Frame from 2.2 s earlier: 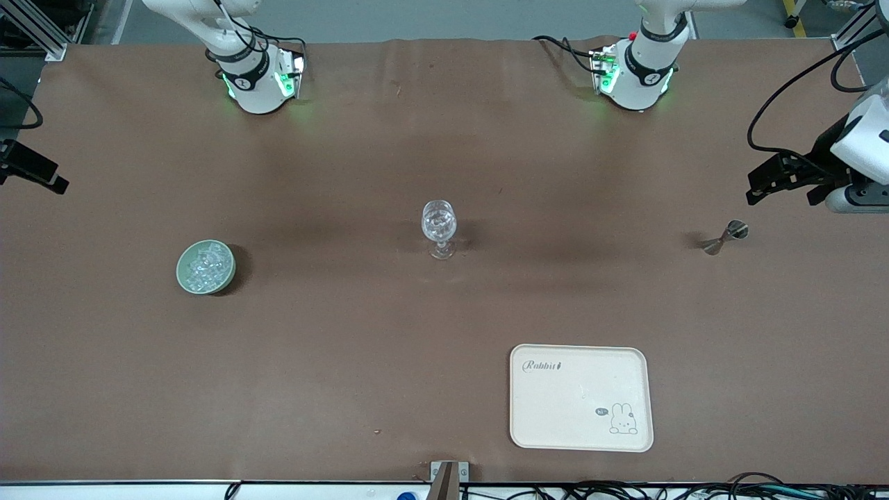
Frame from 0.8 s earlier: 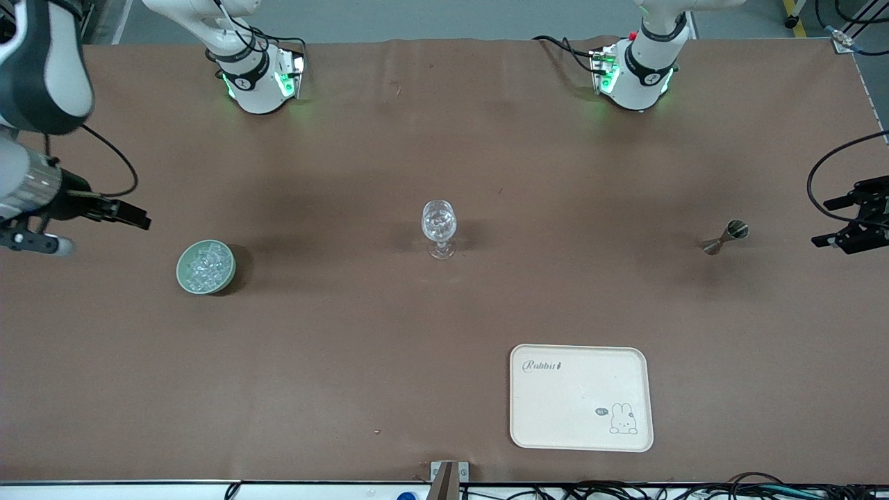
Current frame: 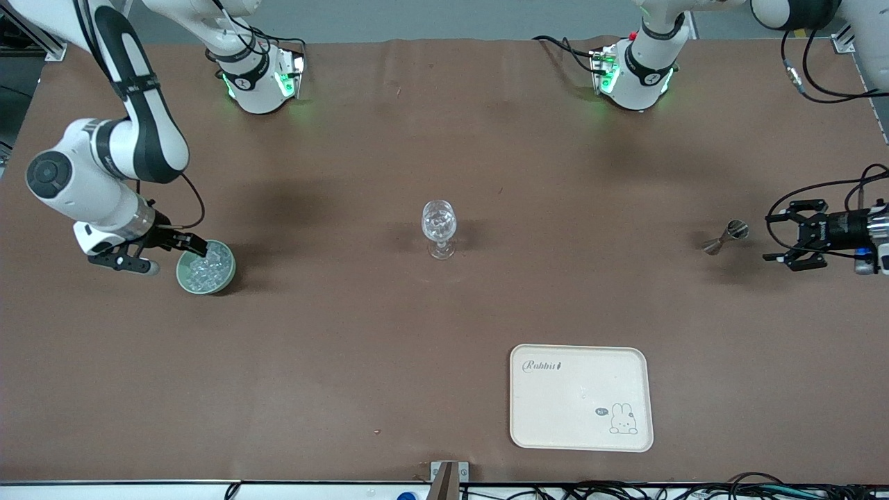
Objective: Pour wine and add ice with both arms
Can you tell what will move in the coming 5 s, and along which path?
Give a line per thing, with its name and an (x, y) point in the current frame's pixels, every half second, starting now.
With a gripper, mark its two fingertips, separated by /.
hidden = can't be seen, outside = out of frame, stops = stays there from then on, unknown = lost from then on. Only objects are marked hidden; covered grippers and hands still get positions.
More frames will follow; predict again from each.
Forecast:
steel jigger: (726, 237) (726, 237) (726, 237) (726, 237) (726, 237) (728, 237) (731, 239) (711, 242) (638, 242) (578, 232) (519, 222)
clear ice cube: (217, 260) (217, 260) (217, 260) (217, 260) (217, 260) (213, 258) (187, 252) (128, 237) (71, 214) (71, 204) (71, 193)
robot's left gripper: (764, 257)/(766, 221) (742, 258)/(744, 224) (727, 256)/(727, 223) (721, 253)/(718, 224) (724, 248)/(720, 230) (719, 242)/(717, 234) (731, 242)/(728, 234) (717, 248)/(714, 239) (612, 250)/(611, 241) (515, 240)/(515, 230) (490, 232)/(490, 223)
robot's right gripper: (171, 247)/(203, 253) (193, 258)/(213, 261) (198, 256)/(217, 259) (201, 256)/(219, 259) (205, 258)/(215, 259) (203, 256)/(213, 258) (179, 254)/(190, 256) (109, 236)/(122, 239) (38, 190)/(53, 193) (52, 181)/(67, 184) (51, 181)/(67, 184)

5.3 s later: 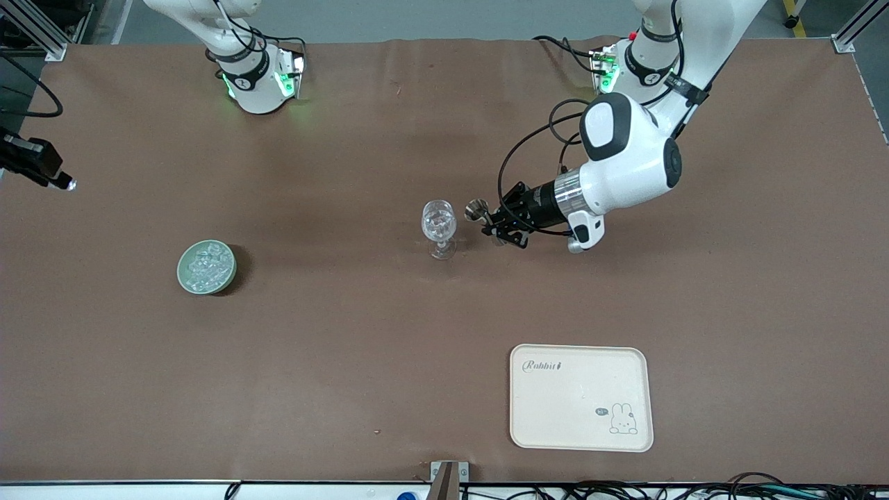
steel jigger: (479, 215) (465, 214) (454, 212) (453, 212) (453, 212) (453, 212) (454, 211) (453, 210) (455, 211) (466, 220) (510, 254)
clear ice cube: (71, 186) (71, 186) (71, 186) (71, 186) (71, 186) (71, 186) (71, 186) (71, 186) (71, 186) (83, 186) (160, 183)
robot's left gripper: (485, 231)/(486, 223) (476, 231)/(478, 223) (465, 229)/(468, 221) (463, 229)/(466, 221) (463, 228)/(466, 220) (464, 226)/(467, 218) (467, 227)/(470, 219) (466, 224)/(469, 216) (466, 224)/(469, 216) (475, 232)/(477, 224) (518, 269)/(518, 259)
robot's right gripper: (52, 181)/(67, 184) (50, 181)/(65, 184) (51, 181)/(66, 184) (51, 181)/(67, 184) (51, 181)/(67, 184) (51, 181)/(67, 184) (51, 181)/(67, 184) (52, 181)/(67, 184) (52, 181)/(67, 184) (53, 181)/(68, 184) (143, 175)/(157, 179)

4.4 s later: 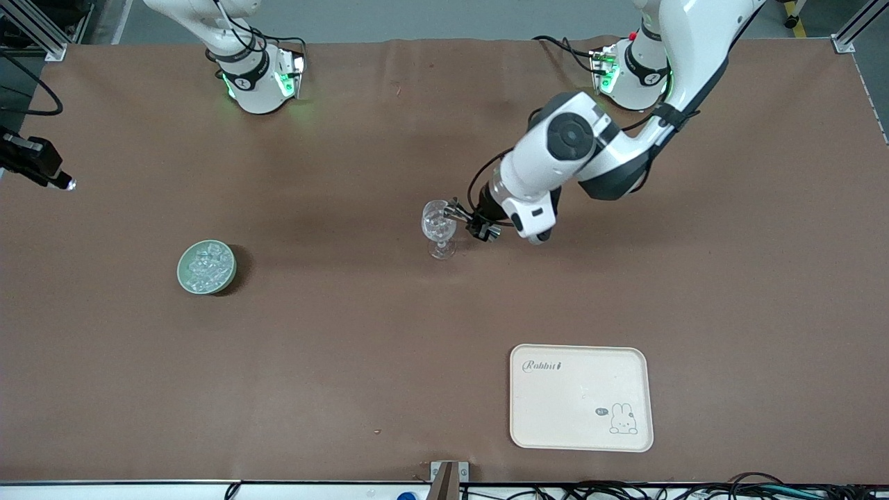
steel jigger: (458, 214) (492, 240) (554, 295) (582, 350) (603, 389) (611, 392) (620, 390) stops
clear ice cube: (71, 186) (122, 186) (263, 181) (363, 196) (436, 208) (445, 210) (449, 211) (450, 213) (442, 222) stops
robot's left gripper: (470, 227)/(473, 219) (503, 256)/(504, 246) (572, 313)/(569, 303) (593, 375)/(589, 365) (598, 397)/(593, 388) (608, 399)/(602, 391) (616, 397)/(610, 389) (629, 404)/(611, 381) (652, 381)/(627, 346) (655, 359)/(645, 319) (711, 367)/(709, 325)
robot's right gripper: (52, 181)/(67, 184) (105, 179)/(119, 183) (264, 175)/(276, 180) (376, 191)/(387, 197) (417, 202)/(427, 208) (431, 204)/(441, 209) (434, 202)/(444, 207) (432, 199)/(449, 209) (422, 195)/(457, 215) (313, 199)/(354, 223) (153, 212)/(202, 235)

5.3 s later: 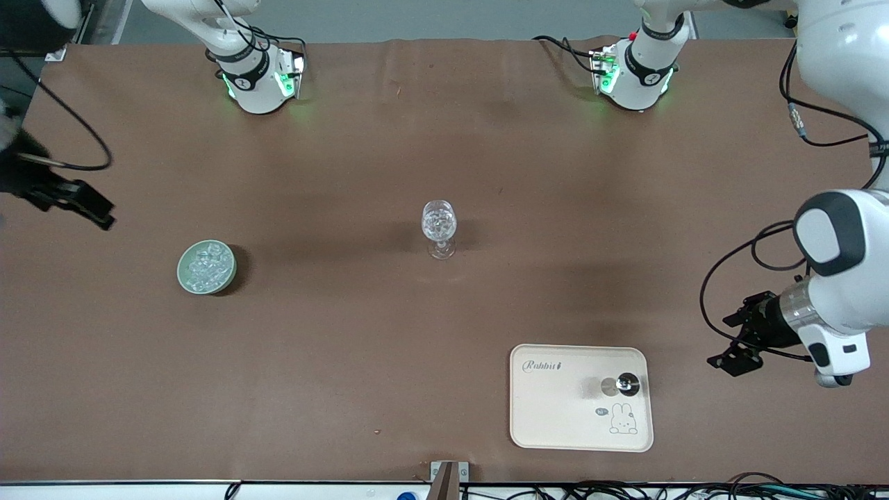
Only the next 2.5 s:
robot's left gripper: (712, 362)/(726, 325) (708, 306)/(743, 282) (715, 223)/(763, 215) (750, 204)/(803, 200) stops
robot's right gripper: (52, 207)/(107, 224) (4, 204)/(58, 216) outside/(49, 213) outside/(52, 210) stops

